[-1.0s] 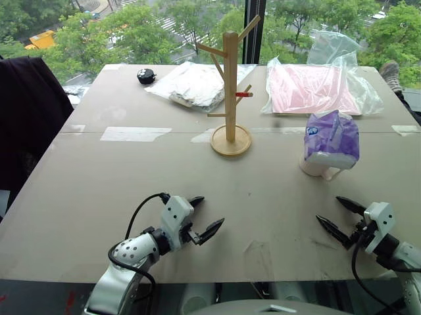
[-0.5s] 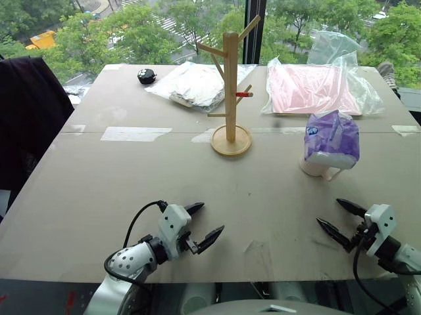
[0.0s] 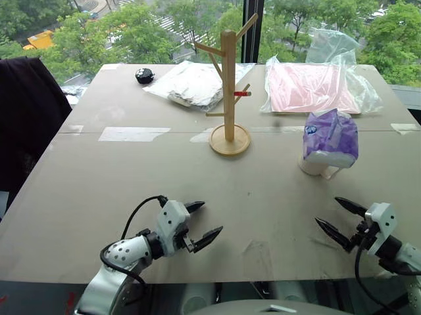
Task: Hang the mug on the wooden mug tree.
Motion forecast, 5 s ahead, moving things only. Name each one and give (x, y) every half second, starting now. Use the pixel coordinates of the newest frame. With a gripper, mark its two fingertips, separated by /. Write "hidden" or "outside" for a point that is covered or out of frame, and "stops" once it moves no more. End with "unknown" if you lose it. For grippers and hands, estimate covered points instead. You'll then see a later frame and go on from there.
purple tissue pack: (332, 140) (334, 140) (338, 142) (338, 142) (388, 150) (412, 190) stops
pale pink mug: (324, 155) (324, 155) (328, 157) (328, 157) (331, 157) (324, 155) (324, 155) (324, 155) (321, 154) (300, 151) (256, 121)
left gripper: (205, 202)/(223, 226) (232, 163)/(245, 197) (253, 131)/(266, 169) (254, 136)/(268, 173) (279, 147)/(287, 188) (286, 152)/(292, 191) (273, 150)/(282, 185) (268, 151)/(278, 183) (264, 151)/(276, 182) (244, 147)/(264, 170) (206, 145)/(232, 157)
right gripper: (315, 218)/(335, 197) (372, 160)/(397, 142) (344, 136)/(350, 132) (341, 138)/(347, 135) (397, 144)/(401, 142) outside (339, 181)/(367, 180) (323, 175)/(352, 171) (325, 171)/(341, 166) (315, 152)/(321, 146) (272, 106)/(276, 100)

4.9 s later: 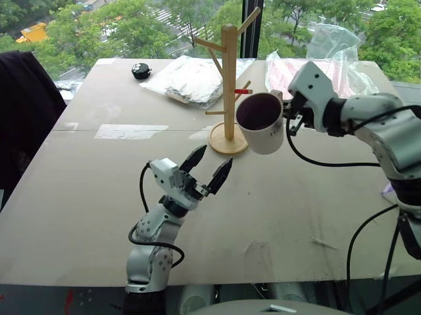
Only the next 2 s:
pale pink mug: (261, 123) (237, 114) (234, 116) (241, 116) (236, 117)
left gripper: (207, 145)/(233, 157) (203, 146)/(229, 157) (203, 138)/(230, 152) (208, 151)/(233, 167) (204, 188)/(225, 205)
right gripper: (277, 108)/(281, 102) (251, 97)/(255, 92) (244, 103)/(251, 89) (272, 129)/(290, 103) (299, 187)/(317, 170)

